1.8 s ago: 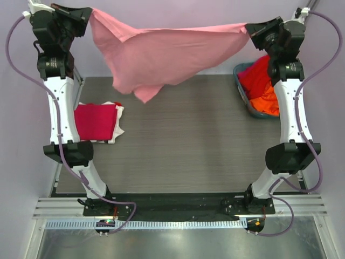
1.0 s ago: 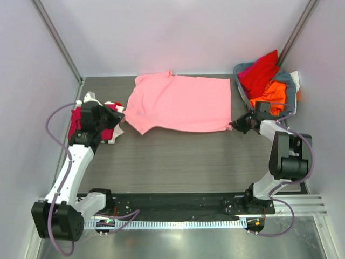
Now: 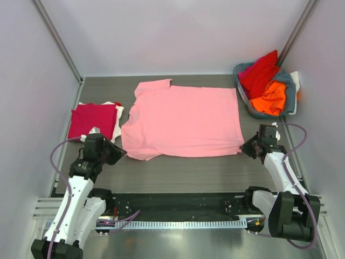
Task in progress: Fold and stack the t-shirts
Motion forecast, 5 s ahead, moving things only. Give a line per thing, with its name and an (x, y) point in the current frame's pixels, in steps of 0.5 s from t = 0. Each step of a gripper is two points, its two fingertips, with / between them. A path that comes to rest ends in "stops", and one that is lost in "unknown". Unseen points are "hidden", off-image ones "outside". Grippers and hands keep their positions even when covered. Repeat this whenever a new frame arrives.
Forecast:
pink t-shirt: (181, 120) (181, 116) (181, 112) (181, 111) (181, 110) stops
robot's left gripper: (125, 152)/(125, 152) (122, 134)/(122, 134) (122, 119)/(122, 119) (125, 113)/(125, 113) (125, 107)/(125, 107) (125, 104)/(125, 104) (126, 103)/(126, 103) (128, 100)/(128, 100) (132, 98)/(132, 97) (125, 102)/(135, 92) (124, 122)/(133, 112)
robot's right gripper: (242, 148)/(242, 148) (240, 142)/(240, 142) (239, 134)/(239, 134) (238, 130)/(238, 130) (237, 124)/(237, 124) (236, 121)/(236, 121) (236, 118)/(236, 118) (235, 117)/(235, 117) (232, 111)/(237, 120) (236, 117)/(242, 127) (237, 126)/(241, 135)

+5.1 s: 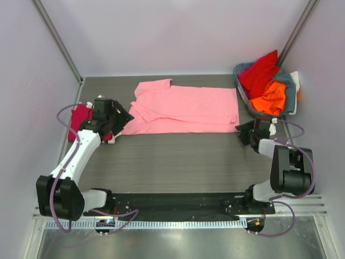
pink t-shirt: (181, 108) (181, 108) (187, 113) (191, 116) (191, 116) (190, 116) (189, 118) (186, 115) (181, 126) (180, 134) (179, 136)
robot's left gripper: (124, 127)/(133, 117) (118, 135)/(127, 125) (123, 144)/(131, 134) (128, 137)/(134, 129) (129, 135)/(134, 128) (130, 131)/(130, 131) (124, 128)/(124, 127) (119, 122)/(119, 122) (113, 128)/(114, 128) (113, 156)/(113, 156) (106, 157)/(118, 143)
robot's right gripper: (237, 127)/(240, 135) (239, 131)/(239, 131) (247, 144)/(247, 144) (248, 145)/(248, 145) (246, 143)/(246, 143) (246, 141)/(246, 141) (245, 148)/(245, 148) (248, 133)/(248, 133) (246, 140)/(246, 140) (246, 154)/(246, 154) (252, 144)/(256, 151)

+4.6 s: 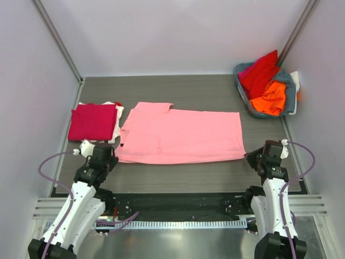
robot's left gripper: (112, 160)/(114, 157) (105, 148)/(119, 134) (119, 112)/(135, 103) (129, 95)/(144, 88) (131, 101)/(145, 94) (134, 102)/(145, 96) (139, 103)/(145, 100) (142, 103)/(142, 103) (139, 100)/(139, 100) (137, 109)/(137, 109) (134, 111)/(134, 111)
robot's right gripper: (246, 155)/(247, 156) (252, 135)/(257, 143) (236, 114)/(243, 118) (236, 108)/(242, 111) (234, 113)/(240, 115) (237, 113)/(237, 113) (235, 113)/(235, 113) (234, 113)/(234, 113) (235, 110)/(235, 110) (236, 117)/(236, 117) (237, 123)/(237, 123)

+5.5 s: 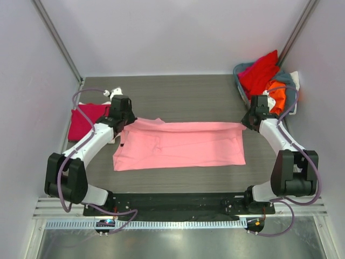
robot's left gripper: (132, 117)/(132, 117) (126, 122)/(126, 122) (125, 133)/(125, 133) (121, 141)/(133, 135) (122, 130)/(134, 123) (123, 134)/(133, 126) (119, 137)/(128, 131) (118, 137)/(126, 132) (115, 135)/(125, 129) (119, 131)/(129, 125) (122, 136)/(131, 131)
robot's right gripper: (245, 124)/(245, 124) (245, 130)/(245, 130) (243, 138)/(244, 138) (232, 133)/(240, 139) (180, 123)/(186, 125) (156, 126)/(162, 128) (155, 129)/(158, 130) stops

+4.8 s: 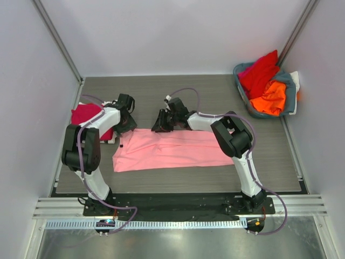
robot's left gripper: (122, 136)/(131, 130) (122, 136)/(131, 131) (122, 137)/(131, 132) (122, 137)/(132, 132) (122, 137)/(131, 132) (120, 136)/(130, 131) (120, 133)/(131, 127) (124, 141)/(134, 135) (123, 144)/(133, 138) (122, 144)/(132, 138) (121, 138)/(133, 132)
robot's right gripper: (152, 131)/(155, 132) (154, 130)/(157, 130) (155, 132)/(155, 132) (159, 135)/(159, 135) (165, 154)/(165, 154) (162, 156)/(169, 156) (146, 140)/(152, 141) (139, 140)/(145, 141) (140, 148)/(145, 148) (140, 173)/(145, 172) (150, 157)/(155, 156)

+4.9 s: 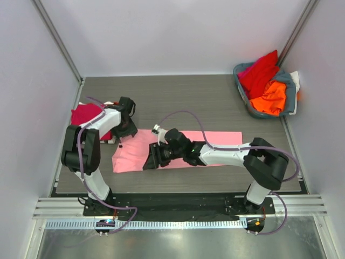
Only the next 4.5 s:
robot's left gripper: (121, 142)/(132, 136) (127, 149)/(138, 142) (137, 166)/(145, 160) (138, 168)/(144, 163) (139, 167)/(143, 164) (142, 166)/(142, 166) (139, 169)/(139, 169) (135, 172)/(135, 172) (132, 166)/(138, 162) (126, 155)/(142, 145)
robot's right gripper: (144, 168)/(149, 166) (162, 156)/(166, 156) (166, 160)/(168, 161) (164, 160)/(167, 160) (163, 160)/(166, 160) (163, 160)/(166, 160) (165, 161)/(165, 161) (165, 163)/(165, 163) (165, 160)/(169, 161) (178, 140)/(188, 140)

